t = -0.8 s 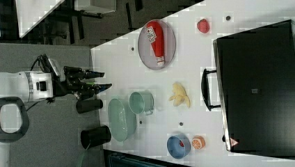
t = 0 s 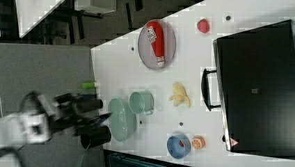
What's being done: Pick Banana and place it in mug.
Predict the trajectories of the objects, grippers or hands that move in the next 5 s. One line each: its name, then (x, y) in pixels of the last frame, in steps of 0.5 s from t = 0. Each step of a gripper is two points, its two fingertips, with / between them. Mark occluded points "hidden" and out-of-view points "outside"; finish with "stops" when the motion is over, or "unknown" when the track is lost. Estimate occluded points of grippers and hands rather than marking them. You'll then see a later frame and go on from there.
yellow peeled toy banana: (180, 95) (180, 95) (180, 95) (180, 95) (175, 94) (160, 93) (110, 94) (91, 95) (110, 98) (129, 100) (141, 101)
black robot gripper: (112, 113)/(96, 96) (160, 112)/(148, 100) (174, 108)/(162, 100) (188, 103)/(177, 99) (184, 100)/(174, 97) (167, 99)/(157, 96) (117, 100)/(107, 97) (95, 103)/(85, 98) (110, 105)/(100, 98) (125, 107)/(115, 98) (121, 107)/(110, 95)

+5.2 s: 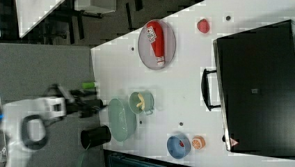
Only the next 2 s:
black robot gripper: (107, 106)/(96, 93) (107, 118)/(97, 98) stops

